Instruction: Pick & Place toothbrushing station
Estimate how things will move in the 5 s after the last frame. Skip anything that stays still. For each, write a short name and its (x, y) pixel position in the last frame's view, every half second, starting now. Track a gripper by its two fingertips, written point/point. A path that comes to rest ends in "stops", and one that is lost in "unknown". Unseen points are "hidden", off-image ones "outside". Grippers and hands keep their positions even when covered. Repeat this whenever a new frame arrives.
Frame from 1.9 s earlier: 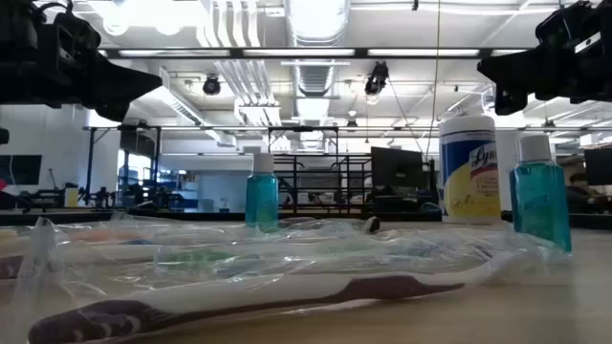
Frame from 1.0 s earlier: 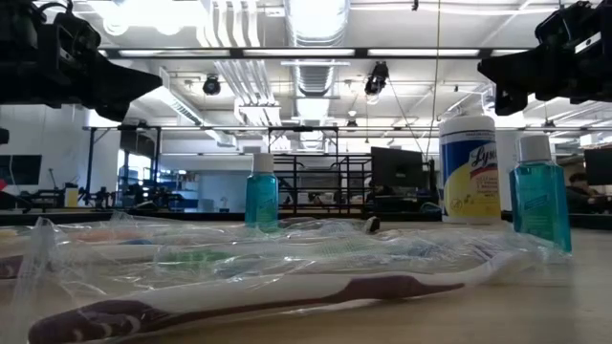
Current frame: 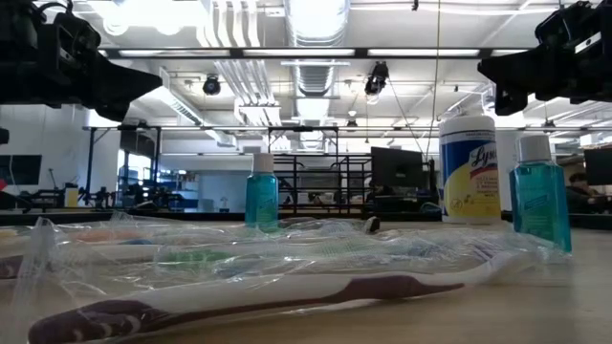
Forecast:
robot's left gripper: (159, 89)/(157, 88) (159, 89)/(157, 88) (159, 89)/(157, 88) (159, 84)/(157, 82) (158, 66)/(157, 64) (158, 64)/(157, 62) (158, 68)/(157, 66) (159, 74)/(157, 72) stops
robot's right gripper: (481, 64)/(479, 66) (481, 64)/(479, 66) (481, 64)/(479, 66) (481, 60)/(479, 62) (471, 47)/(470, 49) (456, 61)/(456, 63) (465, 41)/(466, 55) (487, 68)/(501, 85) (505, 87)/(519, 100) (512, 116)/(528, 126) (523, 134)/(540, 142)

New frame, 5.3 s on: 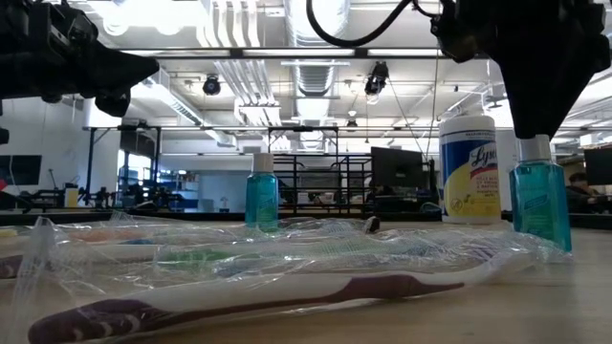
teal mouthwash bottle: (540, 195) (540, 195) (539, 195) (482, 154) (418, 107) (357, 64) (335, 91) (314, 119) (311, 148) (310, 174) (310, 187)
robot's left gripper: (157, 75)/(155, 73) (157, 76)/(155, 74) (157, 76)/(155, 73) (157, 76)/(155, 73) (157, 76)/(155, 74) (157, 79)/(155, 77) (158, 87)/(156, 85) (158, 92)/(156, 90) stops
robot's right gripper: (526, 138)/(541, 144) (528, 150)/(542, 156) (535, 152)/(540, 155) (493, 89)/(493, 96) (413, 65)/(412, 72) (370, 41)/(369, 46) (334, 67)/(332, 71) (320, 95)/(319, 98) (320, 122)/(318, 125) (314, 148)/(313, 150) (316, 163)/(314, 165)

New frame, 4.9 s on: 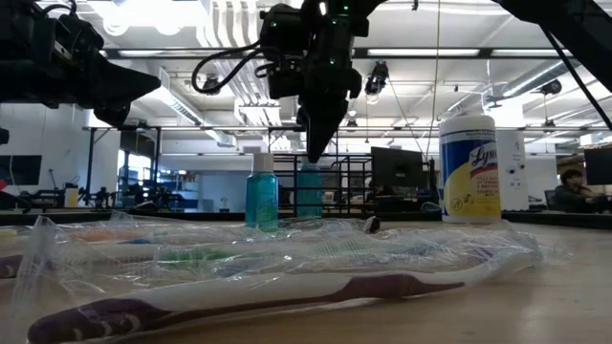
robot's left gripper: (158, 94)/(156, 92) (158, 95)/(156, 93) (158, 95)/(156, 93) (158, 95)/(156, 93) (157, 96)/(156, 94) (159, 96)/(157, 94) (160, 98)/(159, 96) (160, 89)/(159, 87) (195, 14)/(195, 13) (242, 62)/(243, 58) (266, 75)/(269, 67)
robot's right gripper: (315, 158)/(313, 160) (315, 165)/(313, 166) (309, 156)/(307, 160) (310, 111)/(307, 118) outside/(319, 7) outside outside (466, 14)/(466, 14) (462, 39)/(462, 39) (462, 40)/(462, 40) (461, 46)/(461, 46)

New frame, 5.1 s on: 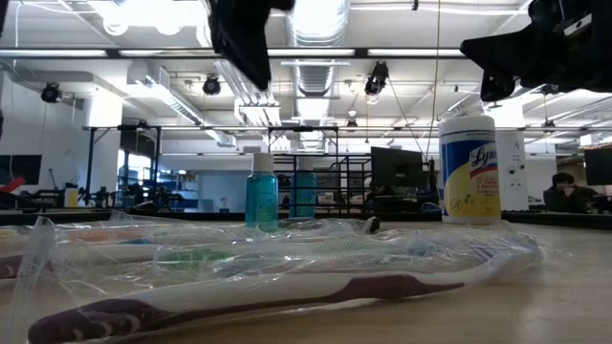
teal mouthwash bottle: (262, 195) (262, 195) (262, 195) (262, 195) (262, 195) (263, 195) (265, 195) (261, 186) (235, 142) (210, 98) (188, 67)
robot's left gripper: (262, 91)/(265, 85) (259, 132)/(262, 130) (256, 146)/(261, 145) (255, 149)/(261, 145) (262, 160)/(270, 156) (261, 167)/(268, 164) (267, 165)/(270, 164) (272, 152)/(272, 150) (255, 65)/(253, 59) (198, 35)/(192, 26) (172, 50)/(166, 41)

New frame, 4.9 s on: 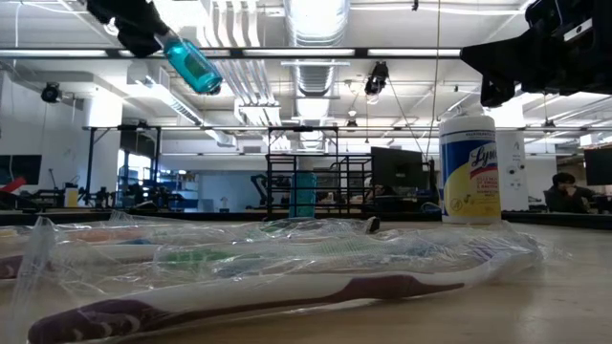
teal mouthwash bottle: (189, 62) (184, 88) (187, 97) (224, 41) (288, 52) (317, 102) (324, 137) (325, 168) (327, 188) stops
robot's left gripper: (174, 42)/(167, 33) (168, 74)/(161, 64) (160, 81)/(153, 72) (208, 20)/(204, 11) (275, 30)/(274, 23) (312, 79)/(311, 75) (317, 114)/(317, 112) (321, 141)/(320, 139) (320, 162)/(320, 161) (322, 165)/(321, 164) (328, 146)/(328, 144)

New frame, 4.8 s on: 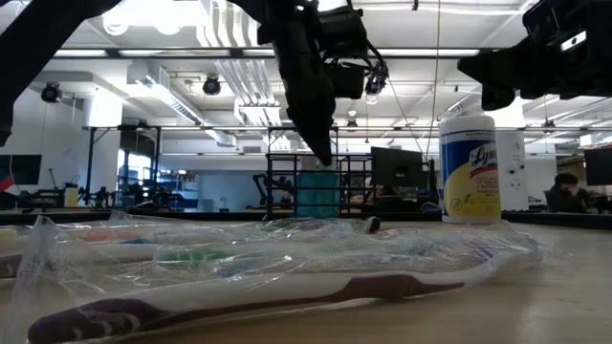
robot's left gripper: (326, 162)/(325, 161) (297, 104)/(293, 97) (204, 15)/(204, 14) (154, 16)/(154, 16) (139, 38)/(139, 38) (151, 83)/(151, 83) (153, 96)/(153, 96) (154, 41)/(153, 41) (178, 122)/(178, 122) (127, 161)/(125, 154) (77, 214)/(67, 215)
robot's right gripper: (458, 64)/(458, 64) (458, 64)/(458, 64) (458, 62)/(458, 62) (459, 47)/(459, 47) (479, 42)/(479, 42) (483, 47)/(483, 47) (482, 48)/(482, 48) (477, 60)/(477, 60) (476, 64)/(476, 64) (475, 70)/(475, 70) (474, 71)/(474, 71)

